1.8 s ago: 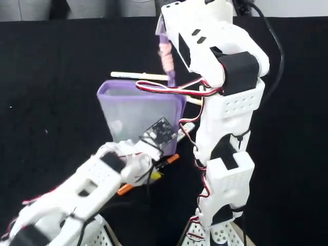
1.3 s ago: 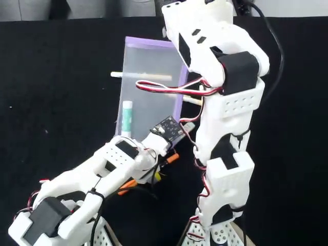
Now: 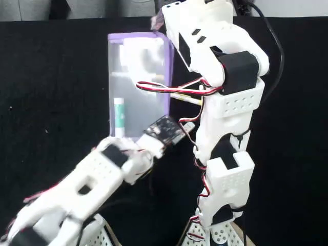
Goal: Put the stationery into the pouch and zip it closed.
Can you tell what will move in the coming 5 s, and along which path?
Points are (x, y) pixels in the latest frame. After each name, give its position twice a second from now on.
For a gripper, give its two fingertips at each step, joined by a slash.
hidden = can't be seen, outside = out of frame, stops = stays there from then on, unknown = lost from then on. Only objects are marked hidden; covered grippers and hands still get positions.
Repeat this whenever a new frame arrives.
purple mesh pouch: (140, 86) (152, 96) (148, 100) (143, 106) (134, 120) (130, 147) (138, 170) (141, 165) (144, 161) (145, 159) (149, 151)
orange and black marker: hidden (105, 131) (65, 111) (30, 95) (38, 94) (70, 97) (75, 105) (79, 119) (82, 133) (111, 135) (119, 142)
green and white glue stick: (119, 118) (121, 117) (120, 122) (118, 127) (113, 127) (109, 136) (110, 156) (110, 154) (111, 152) (111, 151) hidden
left gripper: (142, 161)/(151, 168) (104, 127)/(111, 132) (62, 110)/(72, 109) (23, 96)/(36, 90) (30, 95)/(46, 89) (64, 98)/(83, 95) (69, 105)/(89, 103) (72, 118)/(92, 117) (76, 131)/(94, 132) (105, 131)/(121, 136) (114, 137)/(128, 144)
right gripper: (164, 20)/(174, 13) (167, 23)/(175, 13) (155, 22)/(166, 15) (140, 38)/(151, 31) (134, 104)/(138, 90) (150, 130)/(150, 112) (150, 118)/(150, 100) (141, 76)/(143, 62) (131, 35)/(136, 24) (128, 24)/(133, 14) (134, 19)/(140, 9)

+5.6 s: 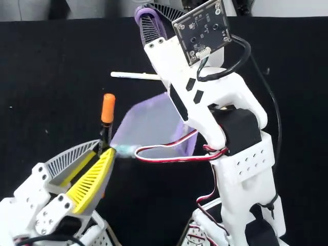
purple mesh pouch: (156, 128) (157, 131) (158, 135) (151, 135) (136, 139) (125, 167) (132, 136) (96, 104) (110, 106) (125, 112) (139, 124)
orange and black marker: (104, 146) (81, 124) (57, 102) (3, 109) hidden (2, 109) (48, 95) (91, 110) (65, 92) (52, 79) (68, 82)
green and white glue stick: (127, 151) (127, 152) (127, 153) (124, 153) hidden hidden (115, 154) hidden (107, 140) (114, 144) (122, 150)
left gripper: (100, 140)/(113, 148) (78, 121)/(91, 126) (56, 102)/(69, 103) (0, 104)/(7, 102) (0, 113)/(1, 109) (0, 98)/(3, 95) (44, 94)/(59, 94) (84, 107)/(98, 109) (58, 92)/(73, 91) (46, 80)/(61, 77) (61, 83)/(75, 80)
right gripper: (142, 13)/(147, 3) (150, 25)/(155, 14) (157, 36)/(164, 26) (131, 29)/(137, 18) (104, 21)/(109, 6) (97, 24)/(99, 4) (65, 3)/(72, 0) (57, 0)/(67, 0) (89, 3)/(97, 0) (118, 6)/(124, 0) (95, 4)/(102, 0)

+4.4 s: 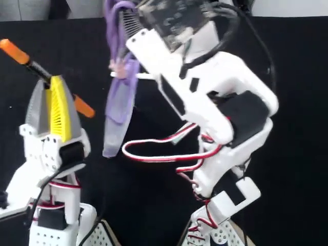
purple mesh pouch: (120, 108) (146, 127) (114, 113) (110, 114) (107, 115) (106, 116) (105, 117) (104, 112) (103, 107) (113, 106) (148, 117)
orange and black marker: (47, 78) (72, 83) (50, 80) (44, 80) (38, 80) hidden hidden hidden hidden (116, 131) (144, 137)
green and white glue stick: (111, 142) (125, 152) (110, 142) (109, 143) (108, 144) hidden hidden hidden hidden (114, 144) (130, 147)
left gripper: (41, 79)/(56, 76) (66, 83)/(79, 80) (43, 81)/(55, 76) (37, 81)/(48, 75) (30, 80)/(40, 74) (50, 82)/(62, 77) (77, 84)/(90, 81) (57, 86)/(68, 82) (25, 89)/(33, 83) (6, 96)/(13, 86) (33, 115)/(49, 97)
right gripper: (121, 6)/(128, 0) (102, 3)/(110, 0) (65, 8)/(72, 0) (53, 15)/(58, 3) (41, 22)/(45, 5) (39, 24)/(42, 6) (39, 24)/(42, 6) (51, 16)/(55, 4) (66, 7)/(71, 2) (88, 2)/(94, 0) (134, 6)/(142, 0)

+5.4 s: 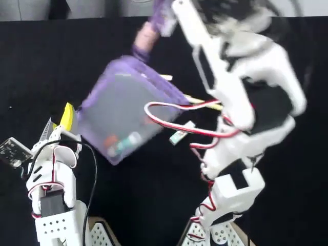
purple mesh pouch: (130, 109) (250, 94) (246, 114) (242, 135) (238, 155) (239, 155) (239, 155) (239, 153) (235, 153) (232, 158) (234, 158)
orange and black marker: (130, 130) (245, 109) (234, 127) (223, 146) (212, 164) (213, 164) (213, 163) (214, 162) (212, 162) (209, 167) (208, 167)
green and white glue stick: (125, 145) (246, 117) (230, 137) (214, 156) (198, 176) (199, 176) (199, 176) (199, 175) (197, 175) (196, 178) (195, 178)
small eraser in printed sleeve: (182, 133) (182, 133) (182, 133) (182, 133) (182, 133) hidden hidden hidden (149, 85) (172, 109) (186, 118)
left gripper: (51, 117)/(68, 103) (51, 117)/(68, 103) (84, 118)/(102, 108) (118, 118)/(136, 114) (151, 118)/(170, 119) (171, 122)/(188, 126) (178, 128)/(188, 134) (175, 115)/(184, 120) (142, 74)/(163, 80) (166, 100)/(186, 110) (180, 110)/(199, 120)
right gripper: (167, 0)/(179, 0) (279, 0)/(297, 0) outside outside outside outside outside outside (327, 38)/(327, 37) (300, 54)/(310, 52) (274, 74)/(283, 71)

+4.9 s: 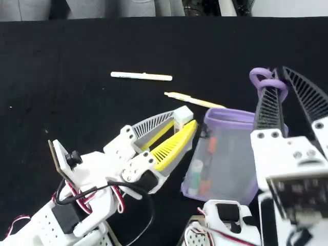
purple mesh pouch: (234, 156) (234, 166) (236, 170) (235, 179) (233, 184) (232, 184) (232, 179) (232, 179) (232, 181) (233, 177) (232, 181)
orange and black marker: (209, 165) (207, 176) (207, 180) hidden hidden (204, 183) hidden hidden (205, 180) hidden hidden
green and white glue stick: (195, 177) (194, 182) (195, 183) hidden hidden (216, 180) hidden hidden (216, 179) hidden hidden
small eraser in printed sleeve: (182, 118) (201, 119) (214, 118) (229, 141) (235, 162) (234, 170) (227, 157) (226, 157) (228, 160) (225, 153) (215, 172)
left gripper: (176, 110)/(196, 120) (196, 109)/(214, 119) (209, 108)/(227, 118) (229, 129)/(244, 143) (238, 149)/(252, 167) (236, 157)/(249, 177) (228, 145)/(242, 163) (228, 145)/(241, 162) (231, 148)/(243, 165) (227, 141)/(240, 157) (226, 151)/(243, 174)
right gripper: (275, 69)/(283, 66) (273, 91)/(281, 88) (272, 100)/(280, 97) (272, 100)/(280, 97) (268, 93)/(275, 91) (260, 83)/(267, 80) stops

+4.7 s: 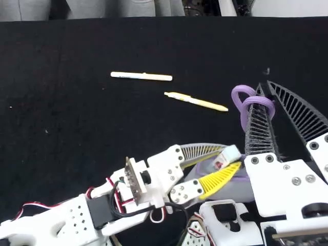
purple mesh pouch: (233, 178) (231, 182) (231, 186) stops
small eraser in printed sleeve: (227, 157) (212, 179) (213, 187) stops
yellow click pen: (196, 101) (196, 101) (196, 101) (196, 101) (196, 102) (194, 105) (192, 108) (191, 99) (189, 78) (177, 71) (182, 106)
left gripper: (229, 146)/(241, 162) (214, 137)/(235, 161) (149, 77)/(175, 86) (133, 69)/(155, 69) (177, 91)/(192, 95) (177, 94)/(188, 95) (176, 97)/(185, 95) (176, 86)/(183, 83) (173, 57)/(183, 54) (163, 37)/(178, 36) (174, 71)/(190, 70)

